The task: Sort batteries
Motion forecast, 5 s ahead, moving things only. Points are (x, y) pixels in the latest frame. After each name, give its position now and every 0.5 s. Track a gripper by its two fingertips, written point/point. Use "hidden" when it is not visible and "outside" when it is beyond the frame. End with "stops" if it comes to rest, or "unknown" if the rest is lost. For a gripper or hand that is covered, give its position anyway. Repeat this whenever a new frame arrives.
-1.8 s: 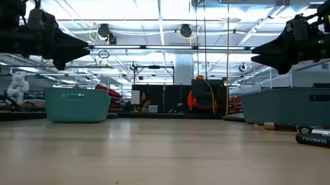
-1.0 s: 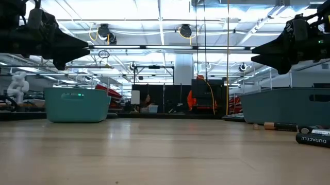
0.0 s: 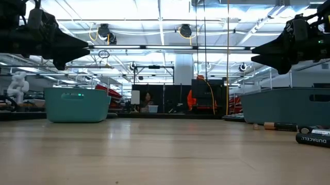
robot's left gripper: (90, 54)/(88, 46) (90, 54)/(88, 46) (90, 54)/(88, 47) (90, 53)/(89, 45) (91, 44)/(88, 35) (99, 40)/(99, 32) (120, 29)/(120, 21) (127, 36)/(127, 28) (133, 35)/(135, 29) (133, 34)/(135, 30) (132, 37)/(134, 33)
robot's right gripper: (251, 52)/(251, 59) (251, 52)/(251, 59) (251, 51)/(251, 59) (251, 50)/(251, 59) (251, 54)/(250, 61) (250, 29)/(246, 39) (244, 33)/(239, 41) (260, 48)/(255, 59) (292, 89)/(286, 95) (298, 98)/(275, 100) (274, 113)/(262, 111)

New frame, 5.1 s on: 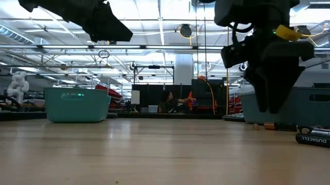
grey-blue plastic basket: (292, 107) (286, 104) (285, 108) stops
black and copper battery: (281, 126) (281, 126) (281, 126) (280, 127) (280, 127) (277, 120) (265, 84) (277, 68) hidden hidden hidden
black and copper battery: (256, 126) (256, 126) (256, 126) (256, 126) (256, 126) (254, 126) (242, 125) stops
robot's left gripper: (131, 39)/(133, 35) (131, 40)/(133, 36) (132, 39)/(133, 34) (131, 41)/(132, 36) (131, 40)/(132, 36) (131, 40)/(132, 36) (131, 40)/(133, 35) (133, 36)/(134, 29) (133, 37)/(135, 30) (155, 52)/(158, 47) (162, 32)/(166, 26)
robot's right gripper: (272, 112)/(263, 112) (297, 135)/(283, 131) (291, 127)/(275, 124) (289, 133)/(279, 130) (283, 133)/(281, 132) (274, 124)/(273, 124) (266, 85)/(265, 85) (284, 80)/(284, 80) (287, 92)/(286, 91) (268, 67)/(261, 68) (258, 97)/(245, 95)

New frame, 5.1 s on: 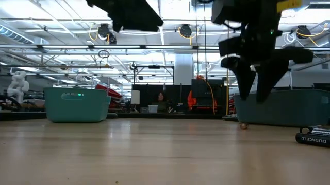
black and copper battery: (244, 125) (244, 125) (244, 125) (253, 91) (264, 65) hidden hidden hidden hidden hidden hidden
black and copper battery: (309, 130) (309, 130) (309, 130) (309, 130) (309, 130) (309, 130) (309, 130) (309, 130) (306, 129) (301, 129) (300, 131)
robot's left gripper: (159, 29)/(163, 23) (153, 20)/(157, 12) stops
robot's right gripper: (259, 104)/(244, 101) (256, 128)/(238, 123) (249, 129)/(248, 129) (253, 83)/(253, 83) (279, 77)/(279, 77) (280, 86)/(278, 86) (288, 68)/(274, 74) (317, 123)/(292, 121) (316, 113)/(289, 112) (314, 133)/(295, 130) (304, 133)/(300, 132)

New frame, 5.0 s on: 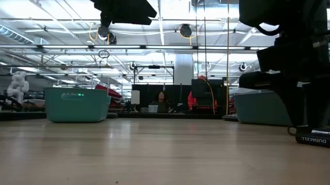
black and copper battery: (300, 131) (270, 77) hidden hidden hidden hidden hidden hidden hidden hidden hidden
robot's right gripper: (304, 133)/(300, 132) (274, 79)/(273, 79) (281, 80)/(277, 79) (296, 80)/(282, 82) outside/(308, 103) outside/(317, 107) outside/(328, 119) outside outside outside outside

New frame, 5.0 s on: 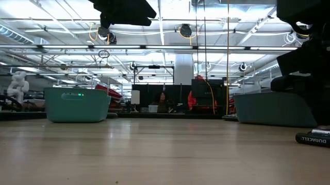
black and copper battery: (328, 129) (325, 129) (326, 129) (325, 128) (316, 120) (289, 90) (273, 72) hidden hidden hidden hidden
robot's left gripper: (152, 23)/(157, 15) (152, 23)/(157, 15) (152, 23)/(157, 15) (152, 23)/(157, 15) (152, 23)/(157, 15) (157, 25)/(163, 17) (159, 35)/(165, 28) (159, 36)/(165, 28) (161, 37)/(167, 29) (162, 37)/(167, 28) (162, 35)/(167, 25)
robot's right gripper: outside outside outside outside (321, 120)/(317, 120) (282, 82)/(281, 81) (276, 80)/(276, 79) (284, 89)/(279, 83) (270, 57)/(264, 57) outside/(306, 97) outside/(304, 122)

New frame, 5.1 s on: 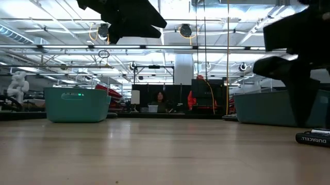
black and copper battery: (318, 134) (314, 134) (302, 132) (296, 131) (279, 97) (270, 71) (275, 60) (281, 58) (283, 59) stops
robot's right gripper: (328, 130)/(301, 125) (317, 128)/(293, 123) (307, 139)/(296, 136) (292, 131)/(292, 131) (276, 110)/(276, 110) (264, 63)/(264, 63) (271, 58)/(271, 58) (277, 59)/(277, 59) (279, 59)/(279, 59) (281, 60)/(281, 60) (281, 61)/(281, 60)

